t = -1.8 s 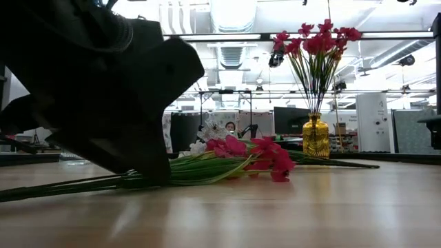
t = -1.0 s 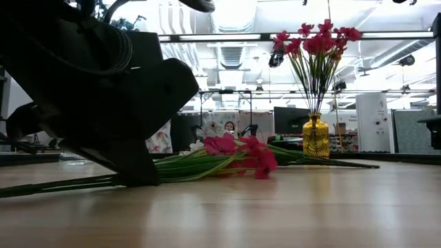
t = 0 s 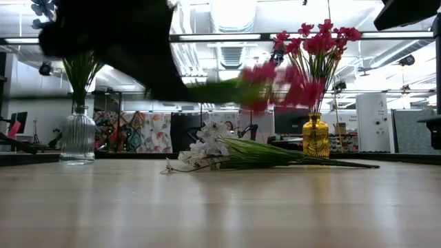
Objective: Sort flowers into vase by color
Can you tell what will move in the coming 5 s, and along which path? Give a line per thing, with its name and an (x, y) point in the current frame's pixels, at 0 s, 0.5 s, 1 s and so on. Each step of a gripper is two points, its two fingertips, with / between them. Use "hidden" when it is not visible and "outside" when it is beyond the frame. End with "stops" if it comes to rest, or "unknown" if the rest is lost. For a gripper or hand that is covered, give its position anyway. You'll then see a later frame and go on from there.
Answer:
pink flower bunch: (214, 90) hidden hidden (158, 19) (152, 40) (152, 43) (160, 47) (181, 51) (197, 53) (200, 52) (231, 52)
robot's left gripper: (175, 108)/(175, 108) outside outside outside outside outside outside outside outside outside outside
robot's right gripper: outside/(379, 25) outside/(388, 49) (439, 1)/(364, 35) outside/(384, 58) outside/(385, 56) outside/(383, 53) outside/(369, 27) outside/(315, 1) outside outside outside

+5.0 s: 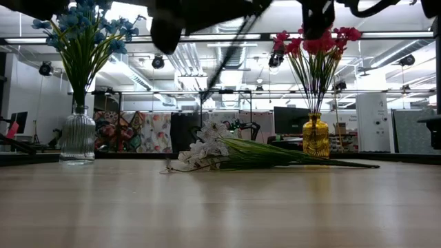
pink flower bunch: (231, 52) (291, 59) (293, 62) (298, 53) (303, 45) (333, 30) (353, 31) (355, 36) (357, 38) (366, 42) (382, 44)
robot's left gripper: outside (233, 84)/(248, 64) (230, 145)/(248, 140) (235, 152)/(255, 149) (235, 152)/(255, 149) (239, 129)/(255, 115) (259, 31)/outside outside outside outside outside
robot's right gripper: outside (284, 13)/(284, 14) (286, 27)/(286, 28) (288, 29)/(287, 30) (288, 29)/(287, 30) (314, 16)/(314, 17) outside (334, 1)/(334, 2) (335, 1)/(335, 2) (341, 4)/(341, 5) outside

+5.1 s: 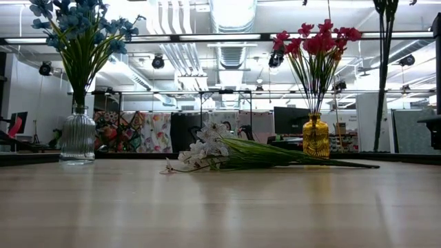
pink flower bunch: (385, 45) (381, 44) (368, 40) (346, 33) (333, 34) (320, 36) (318, 39) (318, 42) (318, 46) (317, 51) (316, 54)
robot's right gripper: outside outside outside outside (324, 21)/(324, 21) (313, 29)/(313, 29) (312, 38)/(312, 38) (312, 39)/(312, 39) (307, 48)/(308, 48) (305, 53)/(305, 53) (305, 53)/(305, 53)

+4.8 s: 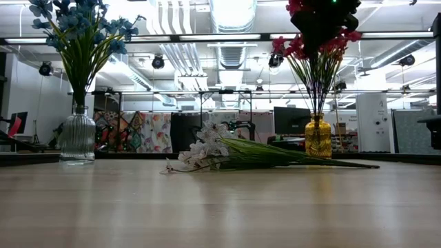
pink flower bunch: (316, 54) (316, 53) (316, 53) (317, 54) (318, 56) (320, 59) (322, 61) (323, 62) (324, 65) (326, 70) (326, 73)
yellow glass vase: (318, 138) (318, 138) (318, 138) (318, 138) (318, 138) (320, 138) (323, 138) (325, 138) (326, 138) (330, 138) (331, 138)
robot's right gripper: (305, 53)/(305, 53) (303, 53)/(307, 52) (301, 53)/(310, 52) (307, 53)/(309, 52) (308, 53)/(309, 53) (310, 55)/(310, 55) (314, 62)/(315, 62) (314, 63)/(315, 63) (315, 66)/(316, 66) (318, 73)/(318, 73) (318, 75)/(318, 74)

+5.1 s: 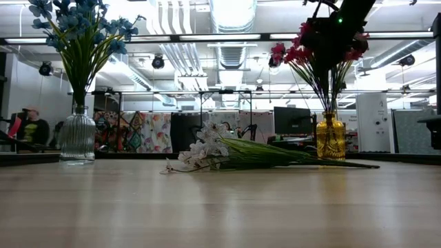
pink flower bunch: (326, 73) (327, 75) (327, 76) (327, 76) (329, 75) (333, 74) (336, 73) (340, 72) (334, 74) (330, 77) (330, 77)
pink flower bunch: (322, 77) (322, 77) (322, 77) (324, 77) (324, 77) (327, 76) (330, 76) (333, 76) (334, 75) (337, 72) (337, 72)
robot's right gripper: (318, 76)/(318, 76) (317, 81)/(318, 81) (317, 82)/(318, 81) (317, 83)/(318, 83) (316, 81)/(322, 80) (319, 71)/(330, 72) (328, 74)/(340, 77) (336, 62)/(348, 67) (328, 56)/(339, 61) (320, 29)/(329, 37) outside/(322, 2)

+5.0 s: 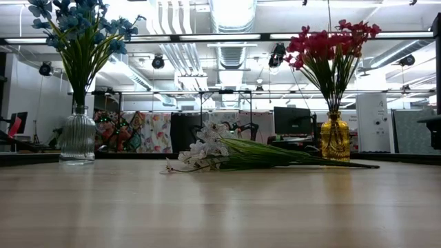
white flower bunch: (254, 147) (254, 147) (254, 147) (254, 147) (254, 147) (253, 149) (260, 110) (269, 62) (273, 23) (258, 13) (238, 22)
white flower bunch: (248, 159) (248, 159) (248, 159) (248, 159) (248, 159) (249, 159) (255, 160) (262, 160) stops
robot's right gripper: outside/(322, 2) outside outside (309, 20)/(294, 30) (281, 118)/(277, 113) (274, 167)/(273, 156) (272, 149)/(272, 149) (271, 76)/(271, 76) (269, 0)/(269, 0) outside (239, 14)/(239, 14)

